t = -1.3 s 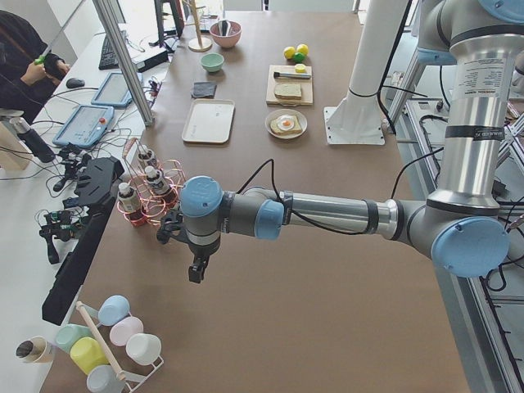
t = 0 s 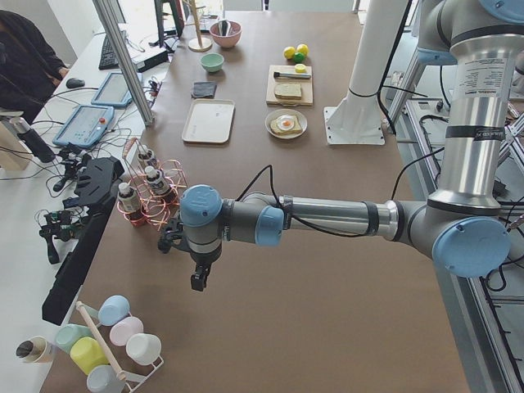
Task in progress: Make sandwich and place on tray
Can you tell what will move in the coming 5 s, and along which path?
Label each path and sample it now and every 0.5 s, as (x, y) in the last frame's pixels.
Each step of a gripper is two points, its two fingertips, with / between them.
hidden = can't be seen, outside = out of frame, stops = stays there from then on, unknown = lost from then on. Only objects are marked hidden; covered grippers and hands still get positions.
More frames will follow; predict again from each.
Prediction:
robot's right gripper: (267, 10)/(267, 3) (266, 10)/(267, 3) (263, 10)/(264, 2) (262, 9)/(263, 2) (262, 9)/(262, 2) (262, 9)/(263, 2) (262, 10)/(262, 2) (260, 12)/(260, 5) (251, 24)/(250, 17) (248, 47)/(247, 40) (257, 67)/(257, 60)

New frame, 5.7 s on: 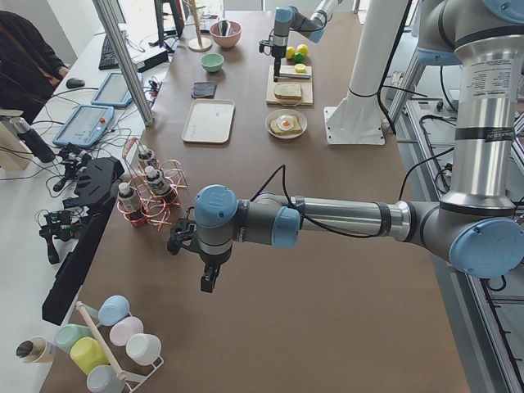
robot's left gripper: (211, 286)/(220, 256) (209, 285)/(219, 255) (208, 284)/(218, 255) (208, 285)/(218, 255) (208, 285)/(217, 256) (205, 284)/(216, 254) (202, 282)/(213, 252) (200, 282)/(211, 252) (196, 283)/(207, 254) stops
robot's right gripper: (275, 84)/(275, 76) (285, 87)/(285, 80) (288, 87)/(288, 80) (289, 89)/(289, 84) (289, 90)/(289, 85) (289, 90)/(289, 85) (289, 90)/(289, 88) (286, 86)/(286, 85) (283, 83)/(283, 83) (282, 83)/(282, 83) (285, 89)/(285, 90)

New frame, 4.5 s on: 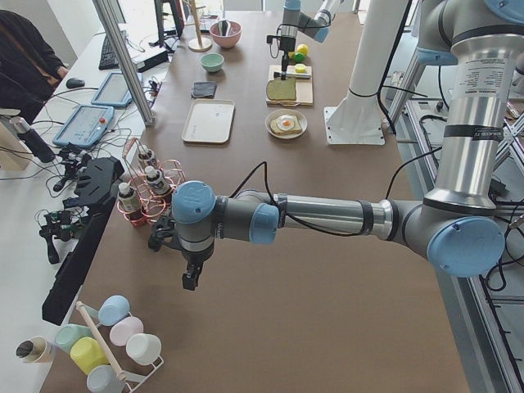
plain bread slice: (281, 89) (284, 96) (287, 103) (288, 109) (286, 113) (283, 116) (284, 117) stops
robot's left gripper: (194, 284)/(205, 254) (194, 283)/(205, 254) (194, 284)/(205, 254) (195, 286)/(206, 256) (195, 288)/(206, 258) (189, 284)/(200, 255) (184, 281)/(195, 251) stops
robot's right gripper: (282, 83)/(282, 83) (285, 90)/(285, 90) (290, 97)/(290, 98) (290, 105)/(290, 105) (286, 109)/(286, 109) (285, 110)/(285, 110) (285, 111)/(285, 111) (288, 113)/(288, 113) (288, 113)/(288, 113) (285, 109)/(286, 111) (282, 100)/(284, 103)

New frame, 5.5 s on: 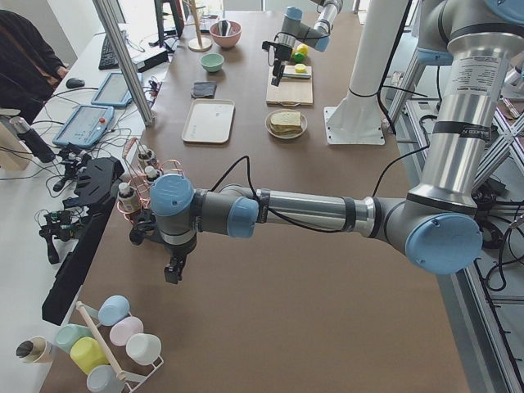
robot's left gripper: (178, 276)/(190, 247) (193, 215)/(202, 191) (218, 166)/(225, 147) (229, 129)/(236, 113) (236, 122)/(244, 107) (238, 122)/(247, 106) (238, 130)/(248, 114) (248, 139)/(255, 122) (260, 146)/(264, 128) (262, 144)/(266, 126) (272, 142)/(276, 125)
robot's right gripper: (271, 88)/(274, 88) (258, 74)/(261, 72) (255, 68)/(258, 65) (253, 65)/(256, 62) (252, 62)/(255, 59) (251, 59)/(254, 56) (251, 58)/(254, 55) (251, 54)/(254, 51) (252, 52)/(255, 48) (252, 46)/(254, 41) (250, 41)/(252, 37)

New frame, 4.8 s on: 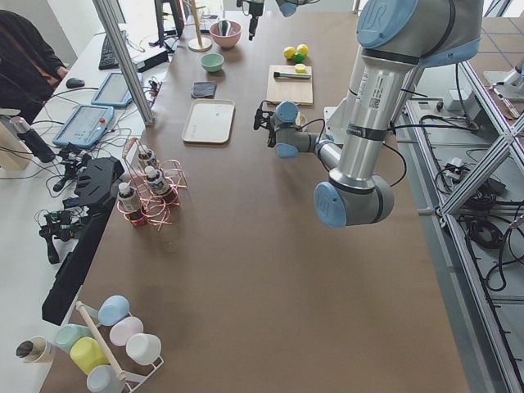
plain bread slice: (286, 120) (286, 120) (286, 120) (286, 118) (287, 116) (287, 113) (280, 110) (271, 108) (261, 105) (248, 101) (235, 98)
round cream plate: (286, 124) (286, 124) (286, 124) (287, 121) (288, 119) (289, 116) (281, 114) (273, 111) (263, 108) (249, 104) (235, 101)
bread slice with fried egg: hidden hidden hidden hidden hidden (288, 117) (280, 114) (272, 112) (262, 109) (249, 105) (235, 102)
robot's left gripper: (269, 143)/(273, 126) (274, 141)/(277, 127) (278, 139)/(279, 134) (284, 141)/(285, 135) (288, 140)/(289, 135) (287, 135)/(287, 134) (284, 133)/(284, 132) (276, 130)/(276, 129) (268, 122)/(268, 121) (261, 116)/(261, 116) (246, 114)/(246, 114)

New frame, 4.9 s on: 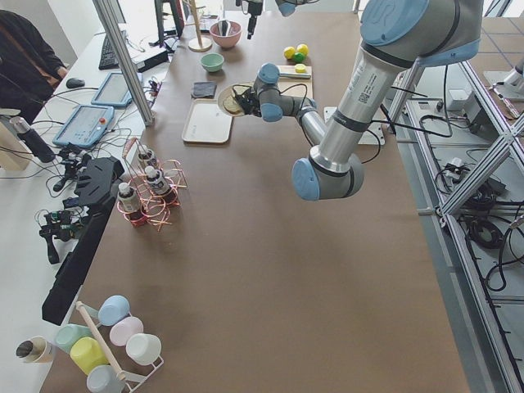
plain bread slice: (237, 97) (223, 102) (210, 107) (202, 111) (205, 114) (207, 116) stops
round cream plate: (237, 101) (224, 105) (211, 110) (203, 114) (206, 117) (207, 119) stops
bread slice with fried egg: (237, 102) (224, 106) (211, 111) (203, 116) (205, 118) (207, 120) stops
robot's left gripper: (249, 114)/(249, 114) (229, 117)/(229, 117) (219, 121)/(218, 121) (215, 127)/(214, 127) (218, 128)/(218, 128) (219, 131)/(218, 130) (222, 135)/(216, 125) (222, 129)/(213, 113) (228, 134)/(222, 118) (229, 141)/(229, 124) (224, 149)/(226, 132)
robot's right gripper: (249, 41)/(251, 36) (249, 41)/(251, 37) (249, 41)/(252, 37) (249, 41)/(251, 37) (249, 42)/(251, 37) (249, 42)/(251, 37) (249, 42)/(251, 37) (249, 42)/(252, 37) (249, 42)/(251, 37) (250, 40)/(252, 34) (253, 21)/(252, 13)

